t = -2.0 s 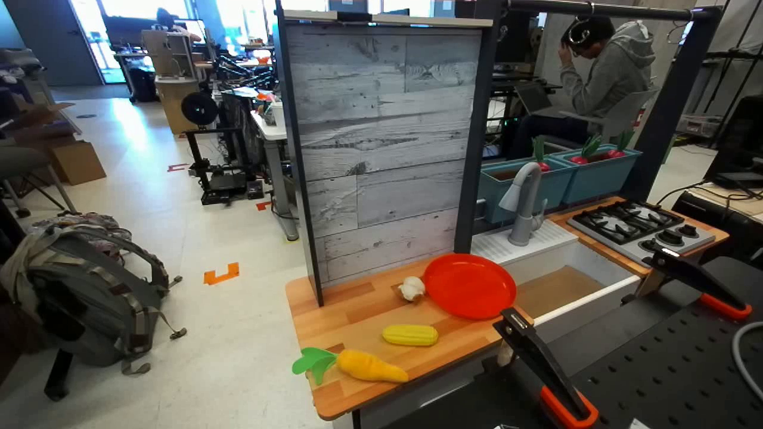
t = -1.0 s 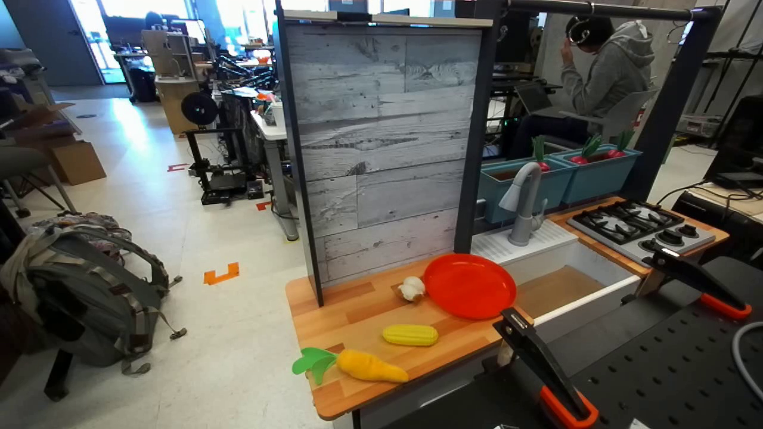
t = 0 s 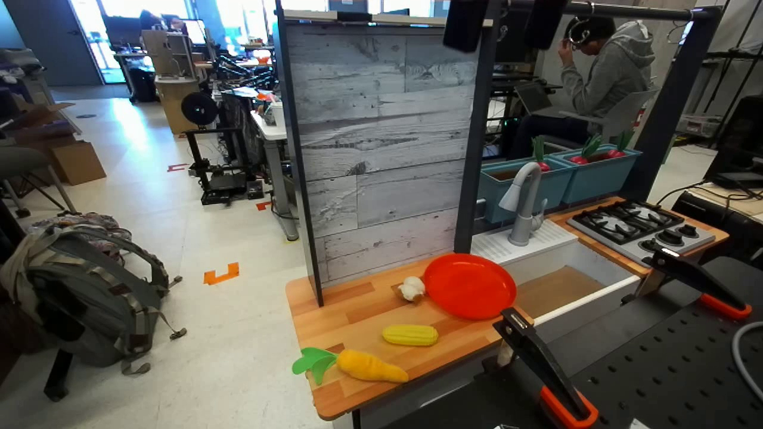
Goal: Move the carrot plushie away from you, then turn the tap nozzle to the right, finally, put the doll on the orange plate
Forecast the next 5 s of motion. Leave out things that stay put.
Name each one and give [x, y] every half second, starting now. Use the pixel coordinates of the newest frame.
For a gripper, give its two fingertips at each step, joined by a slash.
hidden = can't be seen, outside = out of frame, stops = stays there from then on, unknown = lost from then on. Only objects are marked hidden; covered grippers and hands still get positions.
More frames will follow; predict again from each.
gripper: [533, 44]/[465, 47] [530, 56]/[463, 62] [530, 56]/[463, 62] [530, 56]/[463, 62] [530, 56]/[463, 62] [487, 89]/[420, 102] [423, 171]/[363, 202] [383, 238]/[327, 271] [366, 295]/[314, 335] [362, 320]/[320, 366] [363, 329]/[328, 378]

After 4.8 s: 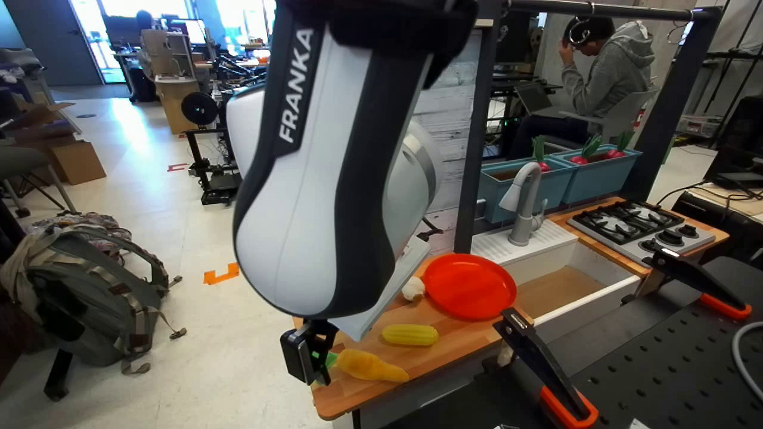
orange carrot plushie: [355, 366] [355, 366] [355, 366] [354, 364] [346, 356] [351, 326] [362, 300] [375, 293] [369, 293] [361, 301] [352, 311]
gripper: [363, 327]/[326, 376] [362, 332]/[331, 379] [356, 347]/[344, 366] [353, 352]/[351, 355] [343, 347]/[340, 350] [354, 313]/[351, 315] [365, 289]/[362, 290] [380, 284]/[376, 284] [376, 284]/[372, 284] [363, 292]/[360, 291] [357, 298]/[350, 297]

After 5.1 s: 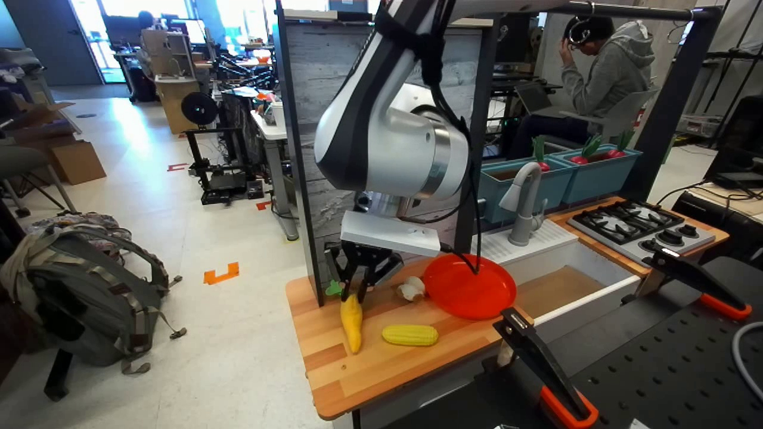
gripper: [359, 300]/[345, 298] [369, 299]/[329, 295] [376, 302]/[326, 299] [412, 296]/[360, 295] [470, 274]/[419, 275] [531, 252]/[481, 249] [564, 235]/[515, 216] [565, 222]/[517, 201] [560, 204]/[513, 183] stops

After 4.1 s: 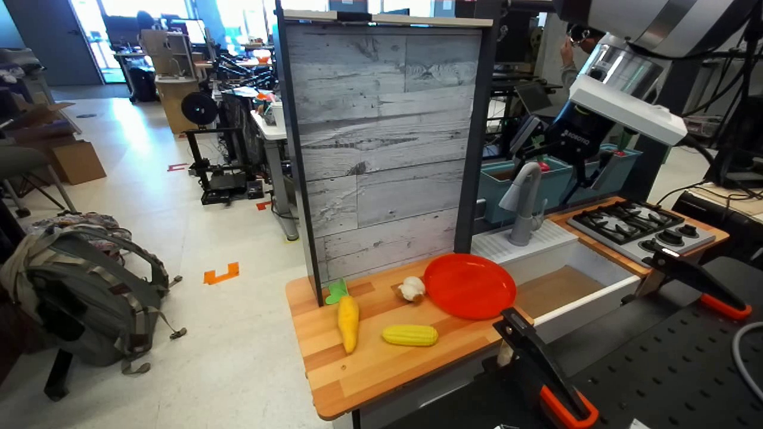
gripper: [560, 202]/[513, 181] [560, 202]/[513, 181] [562, 200]/[516, 178] [568, 195]/[524, 170] [565, 192]/[525, 168] [539, 188]/[504, 163] [535, 194]/[503, 169] [522, 196]/[506, 184] [520, 196]/[509, 189] [525, 196]/[513, 188] [529, 192]/[517, 187]

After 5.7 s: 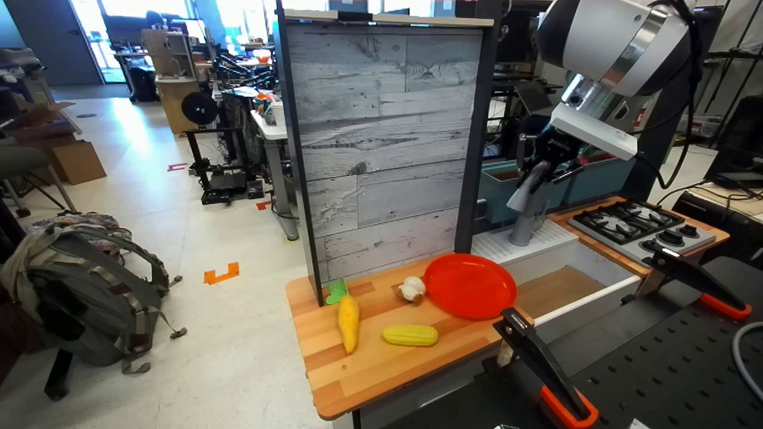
gripper: [530, 193]/[518, 187] [536, 195]/[520, 187] [559, 199]/[523, 180] [559, 196]/[524, 172] [556, 180]/[527, 150] [542, 177]/[517, 144] [536, 187]/[509, 155] [539, 188]/[510, 158] [542, 184]/[511, 156] [533, 194]/[502, 169] [522, 195]/[509, 185]

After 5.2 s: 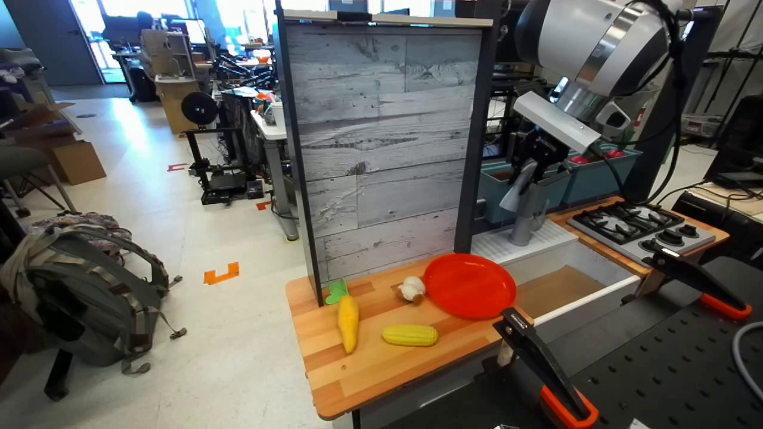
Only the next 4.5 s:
grey tap nozzle: [522, 189] [524, 189] [525, 189] [527, 190] [531, 191] [534, 192] stops
gripper: [521, 194]/[510, 186] [524, 195]/[513, 187] [528, 194]/[516, 187] [530, 193]/[517, 187] [533, 194]/[520, 188] [542, 197]/[530, 191] [544, 196]/[532, 190] [545, 197]/[532, 190] [566, 207]/[534, 189] [572, 208]/[534, 187]

